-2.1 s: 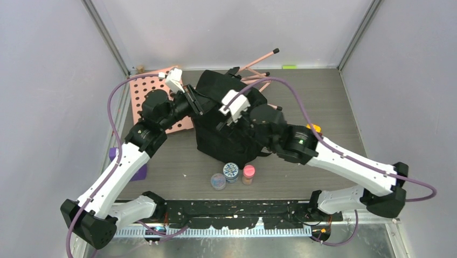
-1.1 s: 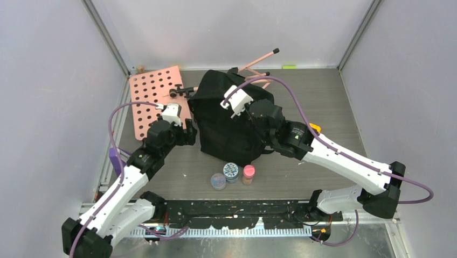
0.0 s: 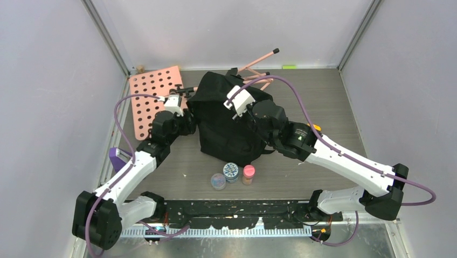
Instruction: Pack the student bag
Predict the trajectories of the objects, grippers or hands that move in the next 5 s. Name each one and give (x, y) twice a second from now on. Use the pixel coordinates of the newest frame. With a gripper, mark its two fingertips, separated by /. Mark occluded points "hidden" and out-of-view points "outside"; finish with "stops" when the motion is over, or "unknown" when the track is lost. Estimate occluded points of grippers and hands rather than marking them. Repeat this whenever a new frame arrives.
robot's left gripper: (187, 120)/(196, 120) (194, 117)/(195, 117) (191, 114)/(191, 115) (194, 104)/(194, 105) (201, 103)/(201, 104) (213, 103)/(213, 104) (229, 111)/(230, 112) (209, 108)/(222, 128) (185, 112)/(203, 125) (193, 110)/(204, 118) (202, 108)/(209, 113)
robot's right gripper: (242, 106)/(242, 106) (242, 106)/(242, 106) (242, 107)/(242, 106) (238, 107)/(242, 103) (233, 112)/(253, 95) (228, 108)/(248, 91) (231, 110)/(249, 94) (241, 120)/(260, 102) (216, 129)/(232, 115) (203, 126)/(222, 117) (208, 117)/(223, 111)

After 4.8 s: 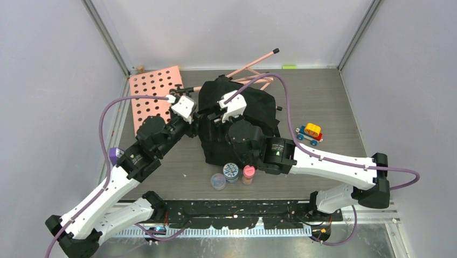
black backpack: (236, 121) (237, 121) (237, 121) (235, 121) (230, 120) (225, 119) stops
robot's left gripper: (197, 107)/(206, 114) (206, 110)/(207, 111) (202, 108)/(203, 109) (201, 107)/(202, 107) (192, 102)/(193, 102) (187, 100)/(188, 100) (181, 98)/(191, 102) (219, 114)/(229, 133) (239, 115)/(245, 137) (239, 110)/(245, 131) (240, 112)/(240, 113)
robot's right gripper: (208, 119)/(224, 112) (209, 116)/(211, 115) (221, 112)/(221, 112) (232, 118)/(232, 118) (247, 114)/(247, 114) (253, 125)/(253, 125) (254, 136)/(254, 136) stops

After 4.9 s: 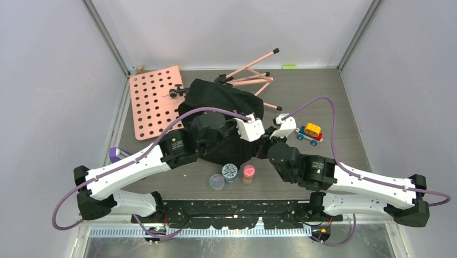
robot's left gripper: (239, 112)/(240, 115) (240, 103)/(240, 103) (240, 90)/(240, 90) (239, 84)/(240, 85) (228, 85)/(245, 106) (199, 139)/(217, 152) (183, 154)/(197, 158) (186, 149)/(196, 151) (193, 145)/(198, 147) (202, 145)/(202, 145) (206, 146)/(207, 146)
robot's right gripper: (255, 137)/(255, 137) (256, 140)/(256, 140) (256, 142)/(257, 142) (256, 141)/(256, 141) (255, 136)/(273, 135) (248, 126)/(268, 121) (245, 117)/(264, 112) (244, 116)/(264, 112) (244, 117)/(264, 112) (243, 115)/(261, 108) (245, 112)/(253, 109)

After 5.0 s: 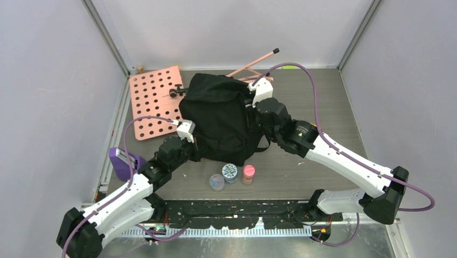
robot's left gripper: (208, 146)/(208, 146) (224, 152)/(224, 152) (244, 150)/(244, 150) (256, 148)/(257, 148) (226, 138)/(242, 149) (203, 134)/(221, 148) (209, 128)/(222, 147) (217, 125)/(228, 145) (217, 123)/(222, 129) (219, 126)/(227, 143) (220, 127)/(224, 137)
robot's right gripper: (245, 112)/(253, 109) (246, 111)/(248, 110) (246, 110)/(248, 109) (250, 109)/(252, 108) (252, 112)/(257, 111) (247, 120)/(261, 116) (258, 105)/(259, 105) stops

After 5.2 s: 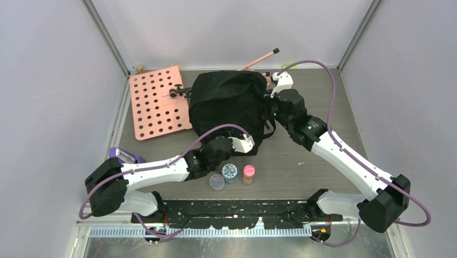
robot's left gripper: (221, 127)/(223, 132) (218, 126)/(218, 126) (217, 130)/(218, 130) (216, 130)/(217, 130) (214, 128)/(215, 129) stops
robot's right gripper: (260, 104)/(261, 104) (261, 107)/(262, 107) (248, 135)/(260, 123) (217, 165)/(223, 149) (217, 157)/(224, 140) (229, 150)/(237, 131) (230, 144)/(234, 135) (233, 144)/(233, 144) (230, 157)/(230, 157) (230, 163)/(242, 150) (236, 168)/(252, 163)

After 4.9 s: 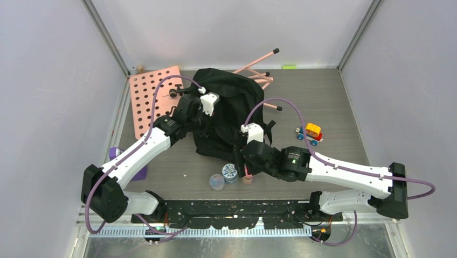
small bottle with pink cap: (248, 175) (248, 175) (247, 171) (240, 149) hidden hidden (208, 148) hidden hidden hidden hidden
robot's right gripper: (236, 167)/(251, 161) (240, 174)/(255, 168) (245, 171)/(256, 167) (239, 147)/(250, 142) (217, 144)/(227, 137) (222, 138)/(230, 130) (225, 145)/(234, 138) (227, 145)/(243, 136) (227, 144)/(239, 137) (222, 138)/(231, 133) (217, 125)/(226, 122)

